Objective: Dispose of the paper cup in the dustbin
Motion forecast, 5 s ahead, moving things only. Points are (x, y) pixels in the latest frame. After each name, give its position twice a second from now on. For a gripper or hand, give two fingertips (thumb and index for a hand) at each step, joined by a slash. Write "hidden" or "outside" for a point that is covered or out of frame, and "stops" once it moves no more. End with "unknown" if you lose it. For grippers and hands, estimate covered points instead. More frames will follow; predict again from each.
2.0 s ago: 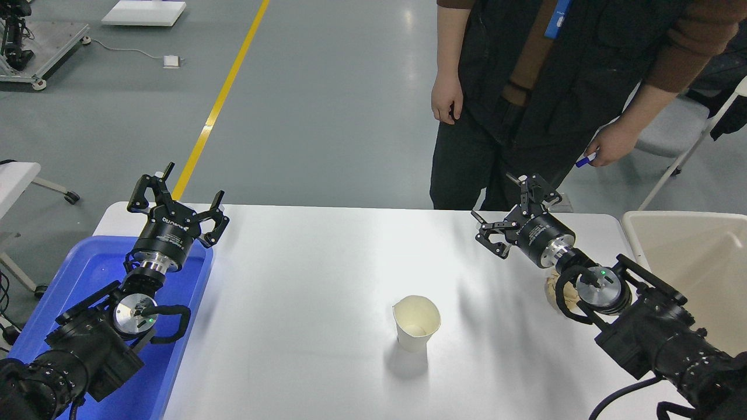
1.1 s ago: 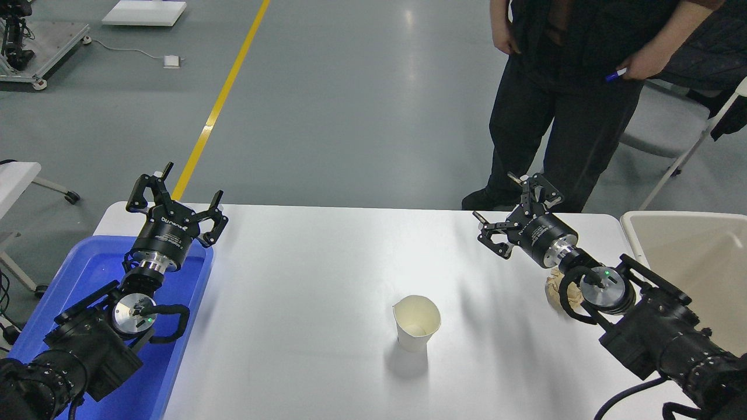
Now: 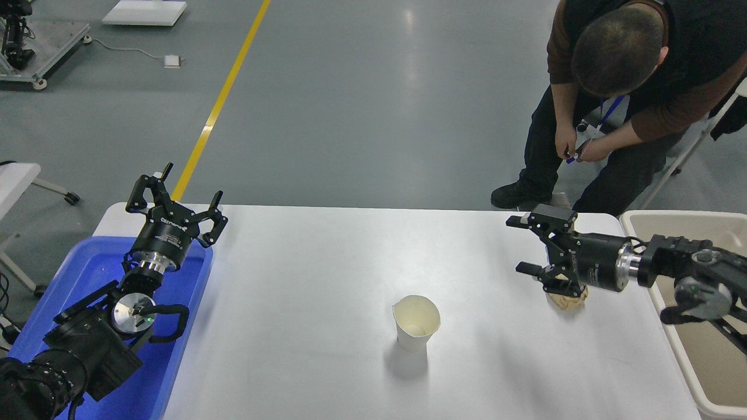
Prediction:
left hand: (572, 153)/(566, 159) (574, 144)/(566, 148) (596, 121)/(590, 125) (592, 118)/(587, 125) (582, 126)/(577, 132) stops
right hand: (579, 150)/(579, 160) (580, 140)/(577, 151) (605, 123)/(607, 131) (600, 130)/(600, 139) (602, 142)/(598, 149) (601, 145)/(594, 153) stops
robot's right gripper: (512, 212)/(516, 256) (470, 274)/(500, 296) (458, 292)/(496, 294) (436, 292)/(475, 290) (420, 290)/(460, 288) (399, 302)/(439, 299) (400, 304)/(439, 300) (409, 312)/(448, 307) (408, 319)/(445, 314) (423, 320)/(423, 320) (425, 317)/(425, 317)

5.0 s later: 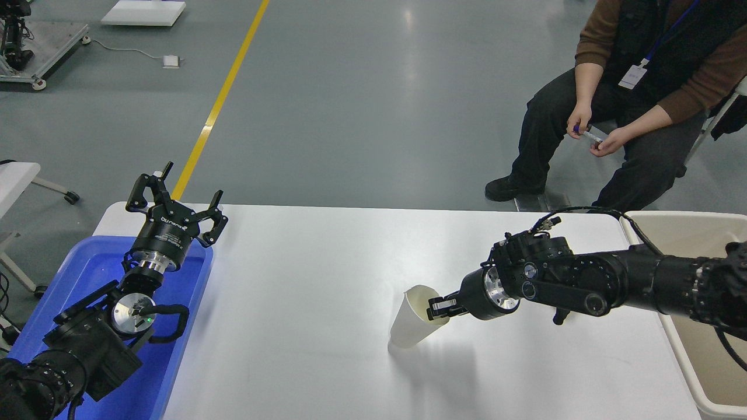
white paper cup: (417, 317) (434, 285) (462, 221) (513, 167) (644, 142) (725, 183) (742, 221) hidden hidden (741, 317) hidden
left hand: (582, 131)/(577, 138) (593, 128)/(586, 135) (594, 119)/(586, 126) outside (599, 126)/(590, 136) (598, 132)/(591, 140) (600, 131)/(593, 140) (601, 130)/(593, 140) (604, 127)/(598, 135) (613, 114)/(608, 121) (619, 112)/(613, 120)
right hand: (599, 145)/(591, 152) (598, 142)/(591, 149) outside outside outside (594, 139)/(590, 147) (593, 139)/(589, 147) (593, 138)/(588, 146) (601, 128)/(598, 139) (614, 113)/(616, 125) (620, 114)/(620, 123)
robot's right gripper: (425, 317)/(425, 317) (441, 285)/(441, 285) (468, 225)/(468, 225) (518, 157)/(518, 157) (656, 144)/(656, 144) outside outside outside outside outside outside/(729, 355)

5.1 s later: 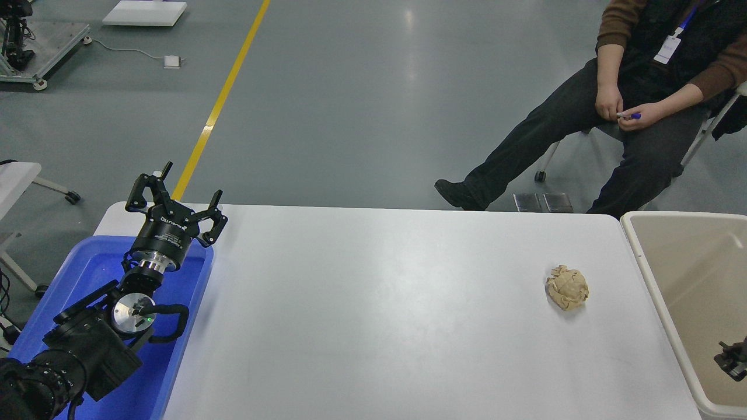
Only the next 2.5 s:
left hand: (620, 112)/(614, 120) (612, 121)/(605, 128) (608, 126)/(599, 133) (600, 127)/(592, 134) (590, 127)/(584, 133) (588, 128)/(581, 134)
right hand: (621, 114)/(620, 124) (608, 128)/(607, 138) (600, 136)/(603, 144) (604, 140)/(604, 145) (612, 141)/(603, 144) (611, 142)/(600, 146)
robot's right gripper: outside/(727, 350) outside/(726, 259) (703, 113)/(657, 153) (588, 96)/(548, 136) (503, 118)/(467, 155) (460, 139)/(424, 173)

